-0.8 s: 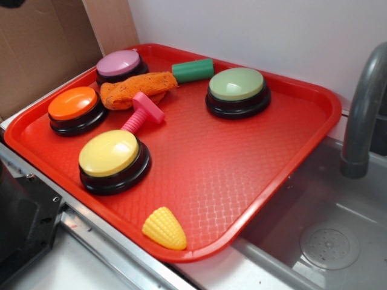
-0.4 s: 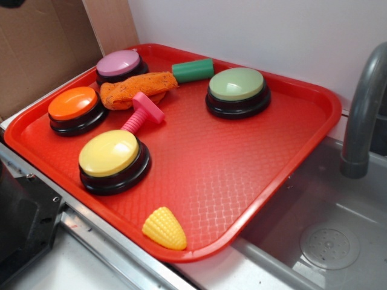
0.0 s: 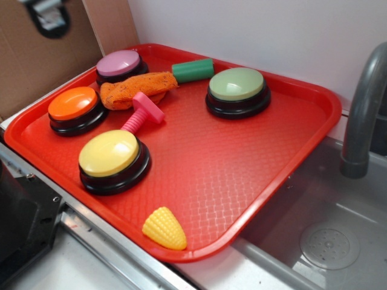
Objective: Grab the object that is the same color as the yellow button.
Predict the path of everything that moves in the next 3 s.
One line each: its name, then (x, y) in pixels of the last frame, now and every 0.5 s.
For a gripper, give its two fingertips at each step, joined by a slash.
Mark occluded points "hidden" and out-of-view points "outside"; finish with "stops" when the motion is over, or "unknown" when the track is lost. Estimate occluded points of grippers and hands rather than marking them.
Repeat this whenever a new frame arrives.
yellow toy corn: (164, 228) (164, 228) (166, 228) (169, 227) (172, 225) (192, 211) (207, 202)
robot's right gripper: (54, 16)/(66, 36) (144, 68)/(123, 96) (191, 150)/(146, 180) (192, 209)/(141, 242) (204, 218)/(159, 251) (217, 201)/(179, 235) (224, 205)/(196, 231)

